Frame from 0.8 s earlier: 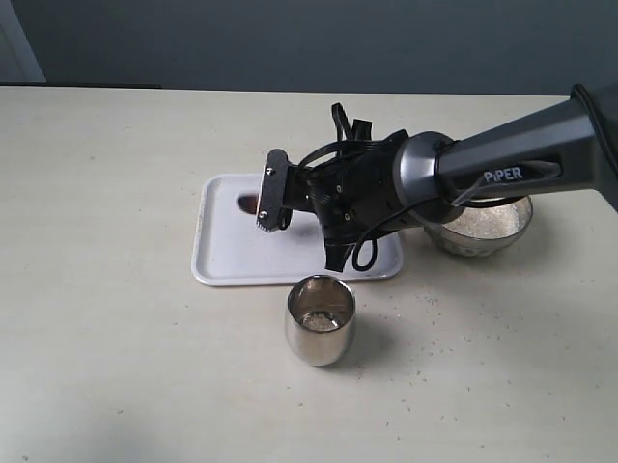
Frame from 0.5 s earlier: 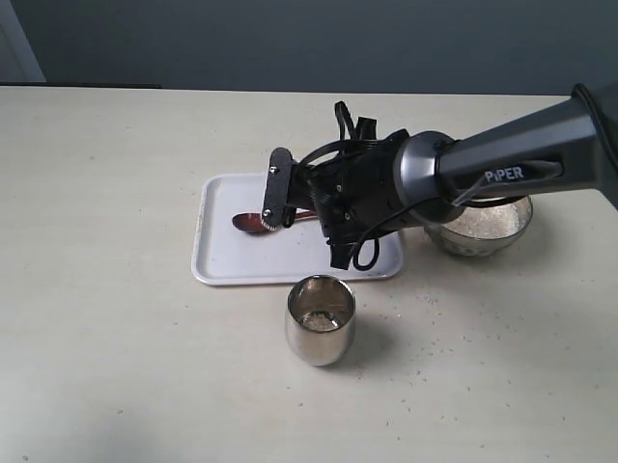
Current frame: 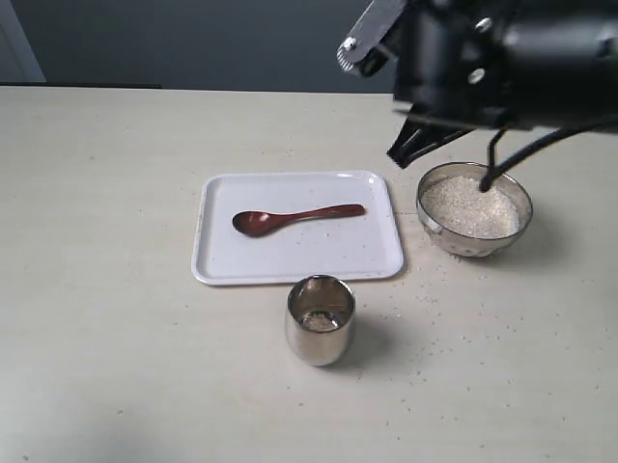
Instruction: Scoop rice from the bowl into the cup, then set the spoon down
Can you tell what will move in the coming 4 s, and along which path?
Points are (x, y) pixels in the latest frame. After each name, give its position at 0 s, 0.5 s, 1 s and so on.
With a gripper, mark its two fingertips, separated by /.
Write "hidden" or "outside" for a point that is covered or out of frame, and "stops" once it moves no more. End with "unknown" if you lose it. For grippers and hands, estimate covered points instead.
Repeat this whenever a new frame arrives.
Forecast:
robot's right gripper: (482, 95)/(482, 95) (590, 76)/(590, 76) outside outside outside stops

